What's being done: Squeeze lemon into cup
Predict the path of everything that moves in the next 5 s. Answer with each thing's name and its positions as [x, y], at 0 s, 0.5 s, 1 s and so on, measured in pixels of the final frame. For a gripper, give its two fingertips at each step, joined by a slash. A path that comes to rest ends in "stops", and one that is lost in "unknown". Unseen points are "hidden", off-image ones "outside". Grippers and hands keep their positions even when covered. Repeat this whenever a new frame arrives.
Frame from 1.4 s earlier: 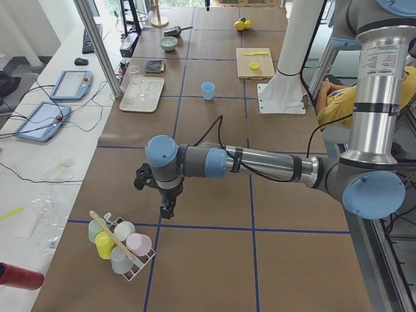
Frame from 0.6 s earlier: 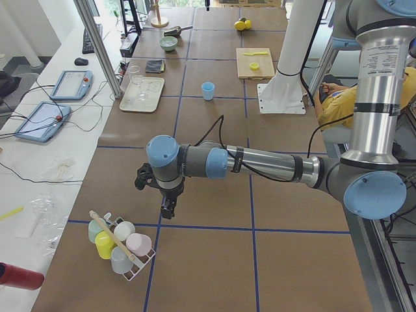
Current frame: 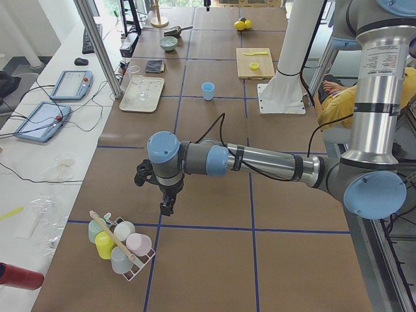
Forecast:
robot's right gripper: [209, 15]/[206, 11] [217, 28]/[215, 24] [231, 49]/[229, 44] [244, 62]/[243, 57] [251, 66]/[249, 59] [253, 66]/[251, 60] [253, 69]/[252, 62] [253, 70]/[251, 63] stops

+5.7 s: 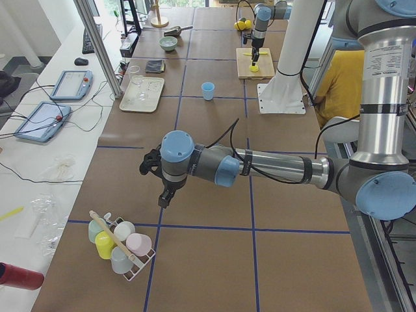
lemon slice: [254, 64] [243, 68] [233, 71] [224, 75] [216, 80] [207, 84] [206, 85] hidden hidden hidden hidden
robot's left gripper: [167, 203]/[179, 183] [168, 204]/[180, 183] [169, 203]/[181, 183] [169, 203]/[181, 183] [170, 202]/[182, 182] [170, 201]/[182, 181] [170, 201]/[182, 181] [175, 189]/[183, 170] [181, 183]/[185, 165] [185, 180]/[188, 164] [186, 174]/[190, 160]
robot's right gripper: [252, 66]/[252, 63] [249, 65]/[249, 62] [236, 71]/[236, 68] [214, 79]/[216, 76] [203, 86]/[206, 82] [205, 87]/[207, 83] [205, 87]/[208, 82] [202, 78]/[206, 73] [202, 63]/[204, 59] stops

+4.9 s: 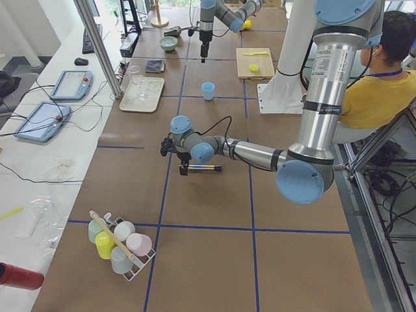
metal muddler with black tip: [201, 168] [201, 168] [201, 168] [201, 168] [201, 168] [199, 142] [196, 113] [188, 76] [188, 60] [193, 63] [198, 67]
robot's left gripper: [186, 175]/[189, 160] [188, 174]/[191, 162] [188, 175]/[191, 164] [190, 173]/[192, 166] [191, 170]/[192, 166] [189, 153]/[191, 149] [185, 111]/[187, 107] [179, 73]/[182, 69] [179, 54]/[182, 51] [191, 61]/[193, 58] [194, 64]/[196, 60]
robot's right gripper: [203, 64]/[205, 59] [203, 64]/[205, 59] [203, 64]/[205, 59] [203, 64]/[205, 58] [201, 54]/[203, 49] [199, 35]/[201, 31] [200, 24]/[201, 20] stops

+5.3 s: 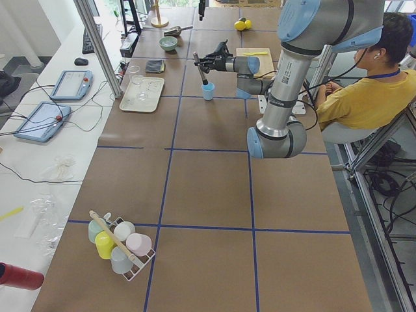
metal muddler with black tip: [201, 69] [202, 70] [202, 72] [204, 75] [205, 78] [204, 75] [201, 65] [198, 55] [190, 66] [189, 94] [192, 123]
robot's left gripper: [195, 65]/[197, 62] [195, 66]/[197, 62] [197, 69]/[199, 66] [199, 73]/[201, 70] [200, 75]/[202, 72] [201, 74]/[203, 71] [201, 58]/[204, 55] [196, 42]/[199, 40] [183, 57]/[186, 55] [176, 98]/[180, 95] [181, 134]/[184, 130]

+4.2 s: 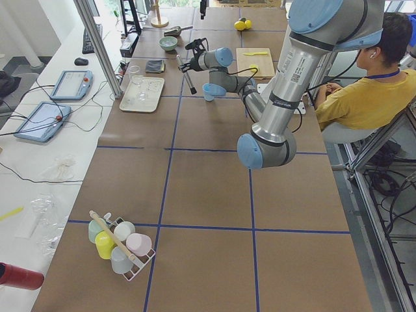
metal muddler with black tip: [187, 75] [190, 104] [193, 133] [195, 149] [198, 161] [200, 169] [201, 171] [202, 173] [202, 173] hidden hidden
robot's left gripper: [179, 69]/[183, 67] [178, 112]/[181, 109] [183, 140]/[184, 135] [186, 160]/[186, 155] [188, 169]/[189, 165] [190, 174]/[191, 170] [192, 176]/[193, 171] [192, 176]/[193, 172] [192, 178]/[193, 169] [189, 172]/[192, 158] [170, 171]/[178, 155]

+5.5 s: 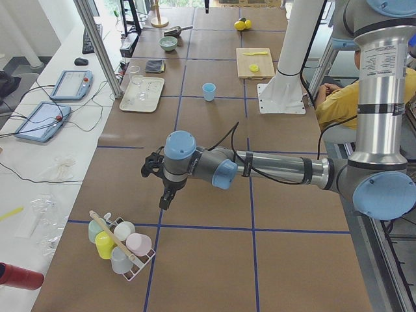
robot's left gripper: [166, 207]/[177, 187] [175, 224]/[183, 202] [178, 223]/[184, 200] [179, 223]/[184, 199] [176, 220]/[182, 197] [174, 219]/[181, 197] [175, 220]/[182, 197] [176, 219]/[182, 197] [175, 218]/[182, 196] [176, 220]/[182, 197] [178, 221]/[184, 198]

